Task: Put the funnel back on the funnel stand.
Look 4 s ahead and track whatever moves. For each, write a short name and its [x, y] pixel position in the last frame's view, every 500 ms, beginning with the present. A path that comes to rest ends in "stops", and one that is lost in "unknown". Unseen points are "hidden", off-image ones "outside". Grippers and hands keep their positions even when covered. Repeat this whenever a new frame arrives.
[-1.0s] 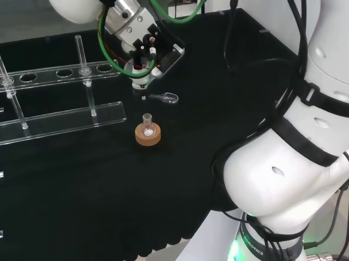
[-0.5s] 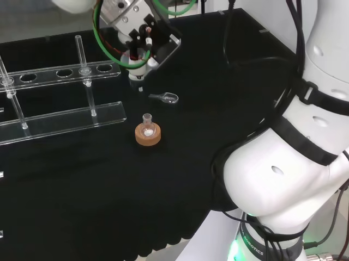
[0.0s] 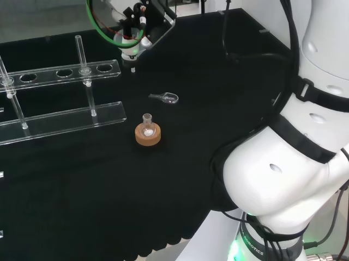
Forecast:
translucent plastic funnel: [136, 47] [134, 40] [113, 35] [112, 40] [111, 44] [111, 48] [110, 51] [109, 56] [107, 62]
robot's hand: [134, 50] [131, 42] [111, 38] [106, 42] [109, 43] [110, 53] [108, 55] [107, 62] [98, 58]

